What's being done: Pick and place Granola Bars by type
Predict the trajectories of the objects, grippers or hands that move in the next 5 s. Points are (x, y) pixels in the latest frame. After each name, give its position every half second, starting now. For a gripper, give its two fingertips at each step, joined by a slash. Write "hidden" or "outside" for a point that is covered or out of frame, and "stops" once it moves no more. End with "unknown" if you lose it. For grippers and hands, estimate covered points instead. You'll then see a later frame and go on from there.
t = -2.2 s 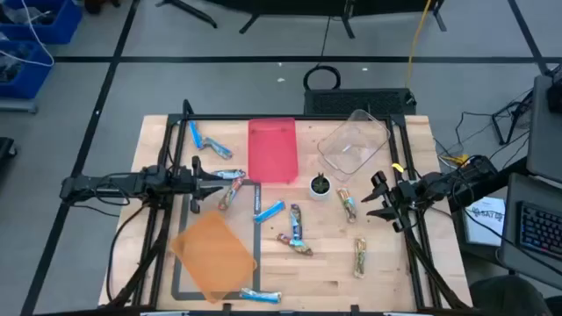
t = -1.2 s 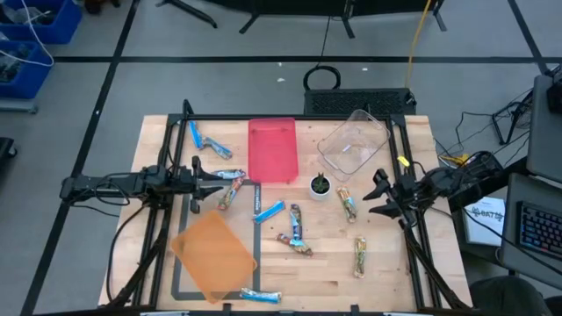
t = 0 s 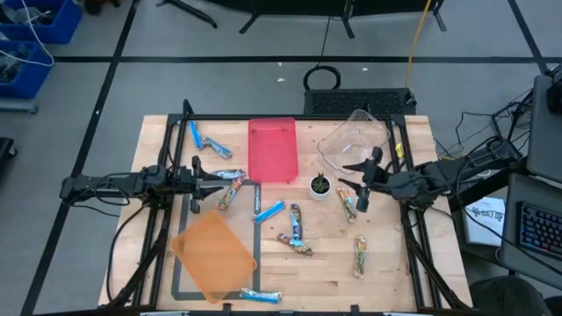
green and gold granola bar: (347, 205) (347, 205) (347, 205) (347, 205) (347, 205) (347, 205) (347, 205) (347, 205) (347, 205) (346, 206) (354, 184)
robot's right gripper: (341, 176)/(344, 166) (334, 177)/(338, 167) (347, 175)/(353, 168) (350, 194)/(360, 186) (348, 205)/(357, 199) (346, 210)/(355, 203) (344, 210)/(353, 203) (342, 209)/(351, 203) (344, 208)/(348, 205) (347, 210)/(348, 210) (356, 185)/(356, 184)

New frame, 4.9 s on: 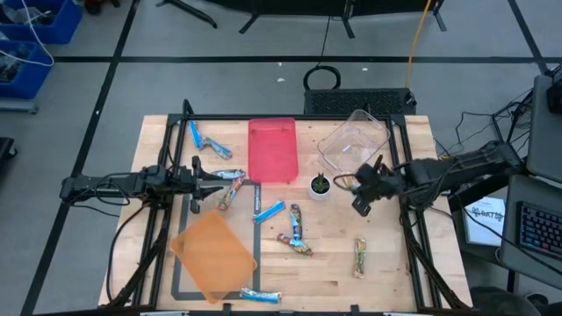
green and gold granola bar: (353, 188) (358, 157) (361, 137) (362, 130) (361, 133) (360, 140) (358, 143) stops
robot's right gripper: (355, 188)/(355, 188) (362, 158)/(362, 158) (362, 138)/(362, 138) (364, 127)/(365, 127) (362, 131)/(362, 131) (364, 139)/(364, 139) (362, 144)/(362, 143) (362, 143)/(365, 139) (349, 147)/(353, 140) (338, 182)/(340, 174) (333, 212)/(331, 202)

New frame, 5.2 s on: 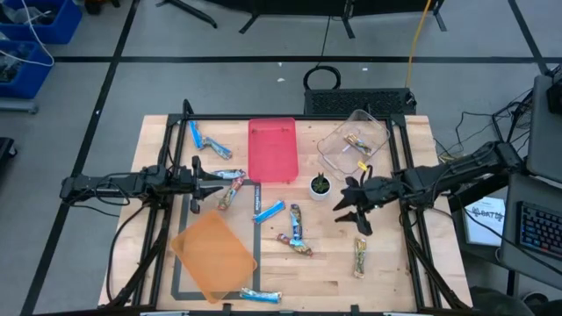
green and gold granola bar: (359, 257) (359, 257) (359, 257) (359, 257) (359, 257) (359, 257) (359, 257) (359, 257) (356, 236) (352, 194) (351, 152)
robot's right gripper: (336, 219)/(335, 211) (349, 241)/(344, 233) (361, 257)/(353, 250) (365, 256)/(355, 249) (367, 261)/(356, 254) (367, 265)/(356, 259) (363, 264)/(354, 258) (358, 261)/(357, 260) (355, 241)/(355, 240) (347, 183)/(347, 183) (355, 129)/(355, 129)

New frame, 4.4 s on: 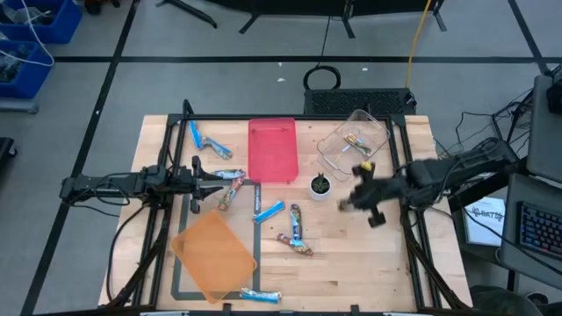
green and gold granola bar: (352, 202) (351, 160) (350, 118) (350, 126) (352, 139) (350, 146) (349, 150) stops
robot's right gripper: (348, 196)/(348, 196) (352, 137)/(352, 137) (351, 117)/(351, 117) (349, 123)/(349, 123) (350, 136)/(350, 136) (347, 143)/(347, 143) (345, 144)/(345, 144) (345, 145)/(346, 143) (348, 139)/(350, 138) (354, 127)/(356, 125) (353, 133)/(354, 131)

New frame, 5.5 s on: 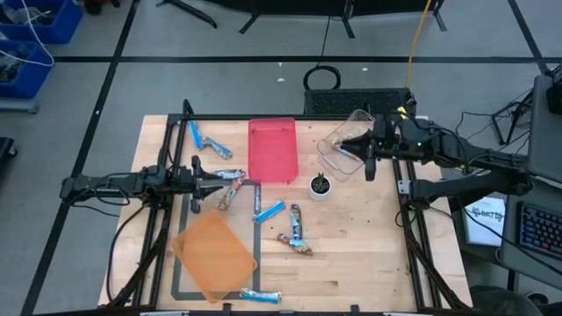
robot's left gripper: (223, 178)/(223, 187) (223, 178)/(223, 186) (223, 179)/(223, 185) (222, 178)/(222, 184) (206, 152)/(208, 159) (205, 142)/(213, 155) (202, 122)/(212, 139) (201, 104)/(207, 122) (213, 112)/(212, 129) (218, 123)/(213, 139) (222, 131)/(216, 145)
robot's right gripper: (343, 144)/(344, 142) (331, 145)/(331, 143) (320, 144)/(321, 141) (320, 143)/(321, 141) (320, 144)/(321, 141) (321, 163)/(321, 155) (321, 172)/(321, 159) stops

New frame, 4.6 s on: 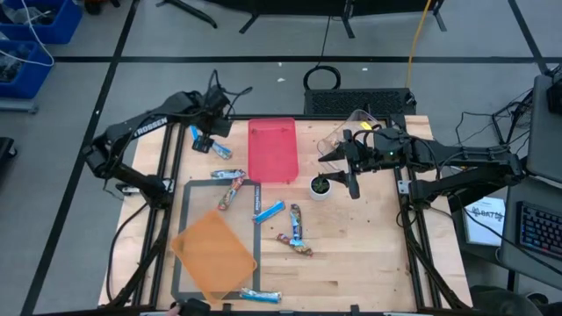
robot's left gripper: (219, 125)/(214, 140) (222, 132)/(216, 146) (221, 140)/(216, 152) (216, 136)/(212, 149) (219, 144)/(214, 156) (219, 147)/(214, 159) (220, 146)/(215, 159) (220, 148)/(217, 156) (218, 152)/(218, 153) (216, 147)/(216, 148) (222, 141)/(222, 141)

